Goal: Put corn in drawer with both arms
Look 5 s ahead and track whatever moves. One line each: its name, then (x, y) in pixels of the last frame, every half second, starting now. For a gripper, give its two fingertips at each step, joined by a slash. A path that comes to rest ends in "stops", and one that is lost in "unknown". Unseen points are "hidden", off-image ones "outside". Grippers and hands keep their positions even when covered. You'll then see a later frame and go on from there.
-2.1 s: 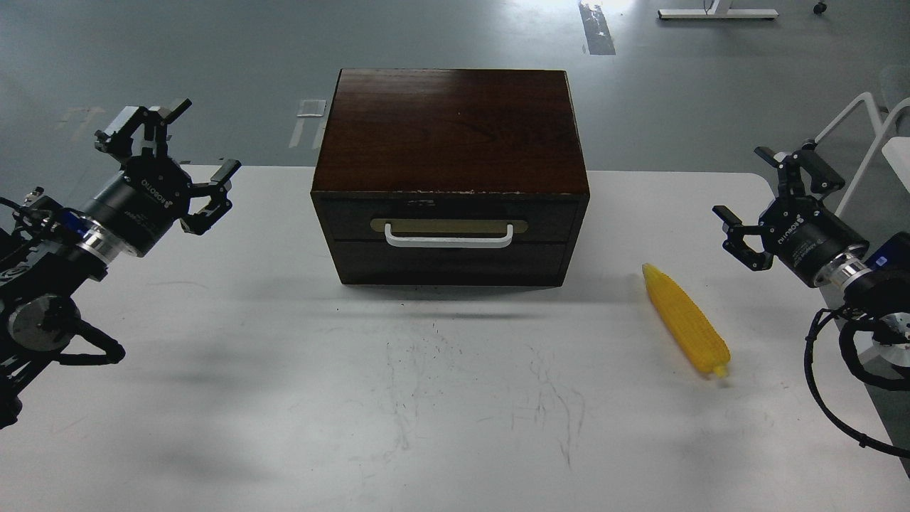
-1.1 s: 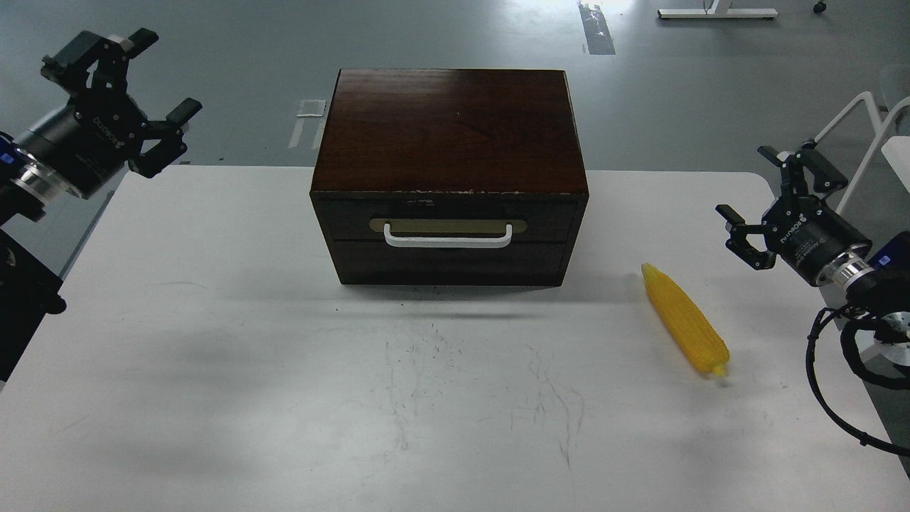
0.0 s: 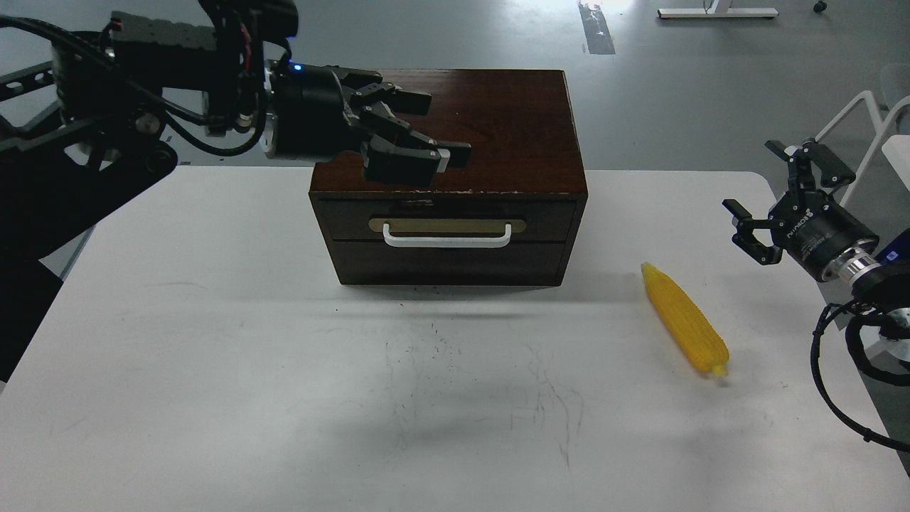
dark wooden drawer with white handle: (448, 222) (448, 222) (448, 222) (448, 222) (448, 222) (448, 223) (448, 231) (448, 247) (449, 257) stops
robot's left gripper: (473, 179)/(441, 128) (476, 267)/(463, 201) (466, 281)/(457, 218) (461, 284)/(452, 222) (460, 287)/(450, 226) (449, 300)/(441, 240) (465, 328)/(461, 265) (458, 369)/(461, 302) (458, 387)/(465, 317) (454, 357)/(458, 288) (445, 325)/(444, 255)

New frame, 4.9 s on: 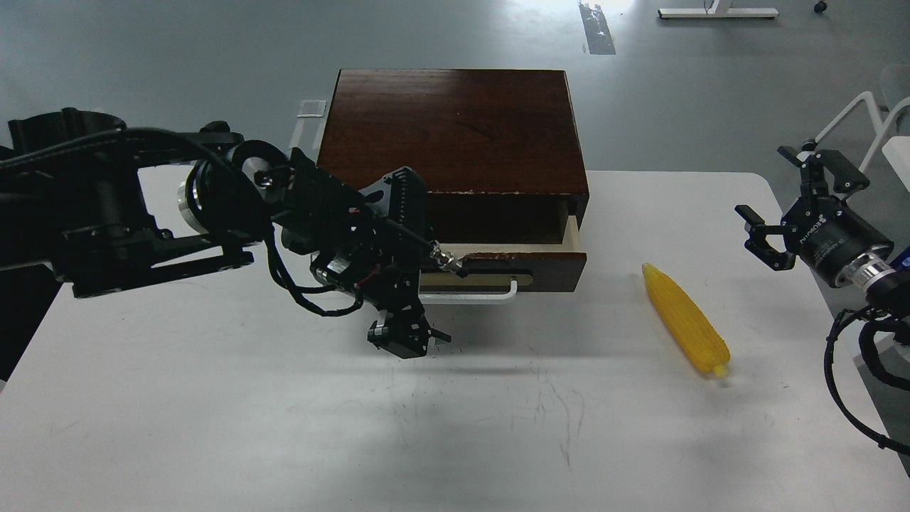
yellow corn cob: (687, 320) (687, 320) (687, 320) (687, 320) (687, 320) (687, 320) (688, 321) (692, 177) (520, 152) (415, 178) (430, 201)
robot's left gripper: (441, 333)/(442, 263) (450, 192)/(416, 169) (255, 3)/(276, 72) (194, 78)/(237, 136) (195, 88)/(239, 144) (194, 93)/(239, 149) (195, 93)/(240, 149) (189, 86)/(235, 143) (175, 79)/(223, 136) stops
robot's right gripper: (784, 151)/(743, 204) (789, 150)/(747, 204) (811, 148)/(770, 203) (776, 167)/(778, 217) (700, 270)/(741, 274) (669, 312)/(708, 303) (679, 326)/(681, 326) (688, 179)/(689, 179) (486, 103)/(486, 103) (439, 192)/(439, 192) (457, 226)/(457, 219)

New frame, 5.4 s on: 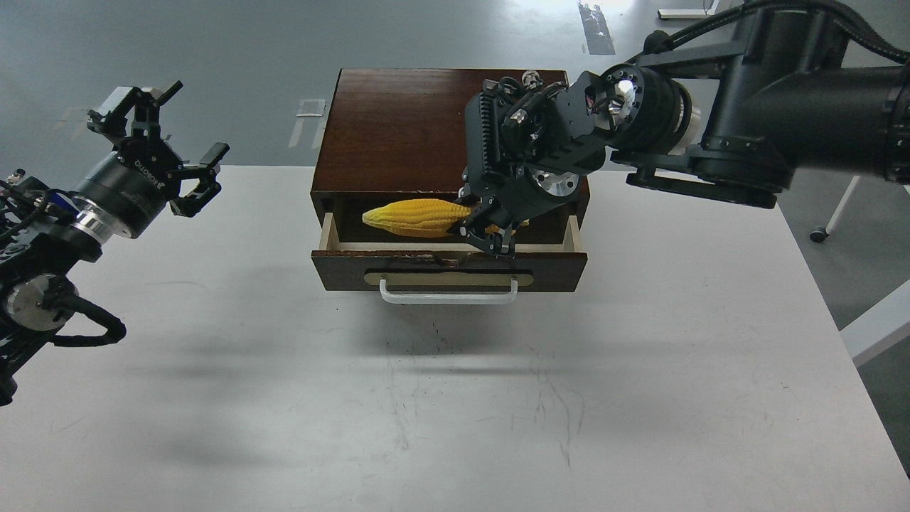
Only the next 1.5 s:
robot's right gripper: (458, 238)/(457, 214) (458, 245)/(457, 208) (459, 247)/(457, 201) (435, 191)/(453, 128)

